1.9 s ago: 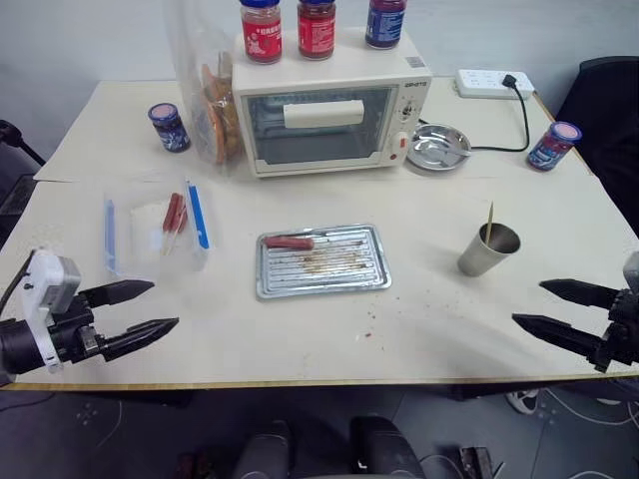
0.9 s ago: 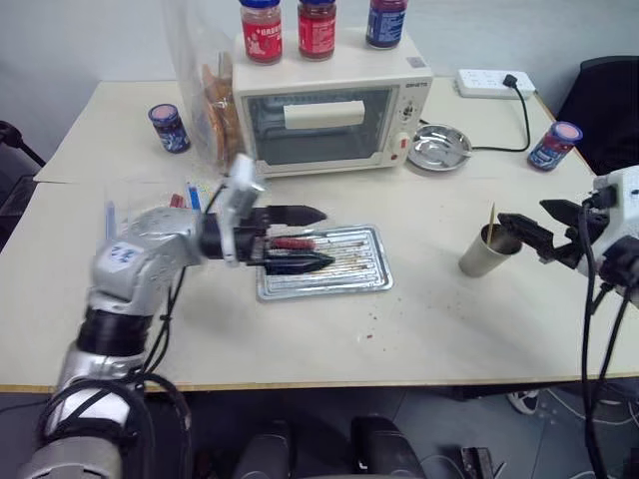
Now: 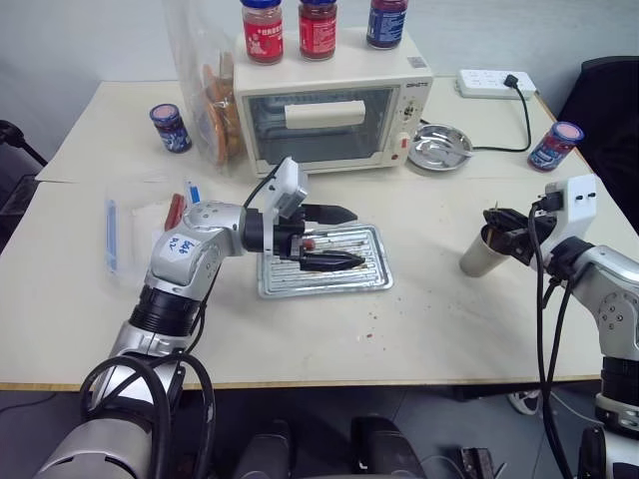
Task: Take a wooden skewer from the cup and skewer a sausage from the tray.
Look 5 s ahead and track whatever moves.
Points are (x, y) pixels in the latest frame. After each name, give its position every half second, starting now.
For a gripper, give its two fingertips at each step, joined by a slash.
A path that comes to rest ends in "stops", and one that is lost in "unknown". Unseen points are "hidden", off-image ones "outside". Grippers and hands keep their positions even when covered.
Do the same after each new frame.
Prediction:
wooden skewer: (489, 234) (490, 215) (398, 187) (371, 168) (368, 156) (360, 155) (359, 155) (359, 155) (357, 154) (355, 154) (285, 177)
left gripper: (358, 218)/(365, 260) (345, 208)/(355, 250) (321, 195)/(343, 230) (327, 176)/(360, 203) (337, 166)/(362, 182) (348, 155)/(368, 168) (354, 154)/(365, 162) (357, 153)/(367, 158) (361, 148)/(368, 153) (359, 147)/(363, 150) (285, 172)/(288, 176)
right gripper: (490, 209)/(483, 212) (492, 184)/(485, 188) (410, 143)/(403, 147) (393, 124)/(386, 128) (397, 114)/(390, 118) (389, 112)/(382, 116) (395, 105)/(388, 109) (393, 107)/(387, 110) (391, 109)/(384, 112) (389, 107)/(383, 110) (361, 143)/(352, 152)

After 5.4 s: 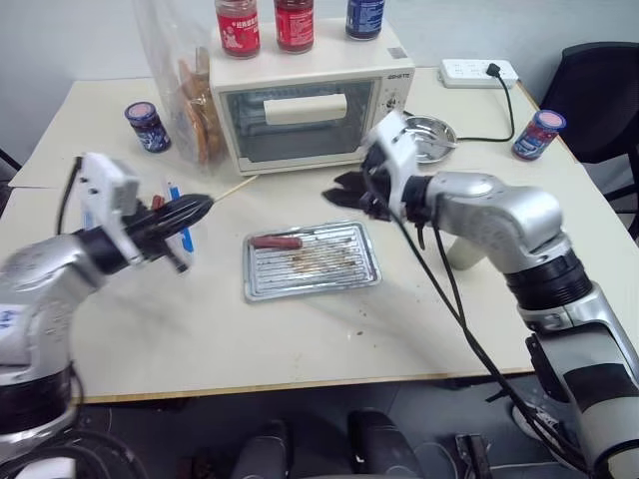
wooden skewer: (216, 200) (180, 232) (179, 233) (178, 229) (180, 228) (178, 225) (235, 245) (272, 257) (281, 262) stops
red sausage: (277, 243) (275, 243) (273, 242) (267, 243) (265, 242) (264, 242) (340, 256) (381, 268) (390, 271) stops
left gripper: (211, 197)/(214, 202) (175, 229)/(178, 235) (173, 230)/(176, 235) (173, 226)/(176, 231) (175, 224)/(178, 230) (174, 221)/(177, 226) (231, 240)/(232, 245) (268, 251)/(268, 258) (276, 255)/(276, 262) stops
right gripper: (333, 179)/(321, 194) (295, 216)/(276, 239) (285, 227)/(274, 249) (282, 232)/(277, 253) (282, 236)/(277, 252) (281, 238)/(276, 251) (361, 249)/(358, 266) (404, 261)/(401, 280) (412, 265)/(409, 284) stops

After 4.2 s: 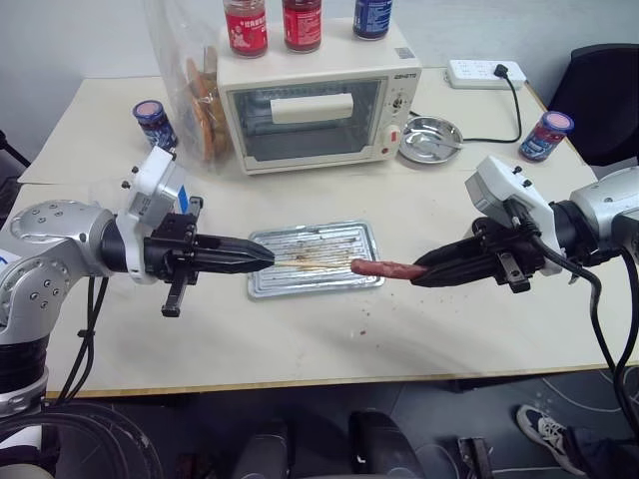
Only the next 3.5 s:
wooden skewer: (281, 263) (281, 263) (281, 262) (285, 262) (302, 267) (316, 268) (215, 232) (120, 213)
red sausage: (391, 270) (388, 270) (386, 270) (382, 270) (370, 274) (365, 274) (247, 214) (131, 192)
left gripper: (275, 256)/(275, 263) (275, 256)/(275, 263) (275, 255)/(275, 262) (279, 255)/(279, 262) (296, 260)/(295, 267) (310, 261)/(310, 268) (208, 228)/(211, 233) (117, 210)/(122, 214)
right gripper: (413, 263)/(410, 283) (411, 263)/(407, 283) (408, 263)/(405, 283) (405, 263)/(402, 284) (393, 265)/(393, 288) (377, 264)/(384, 294) (385, 204)/(377, 247) (371, 192)/(359, 236)

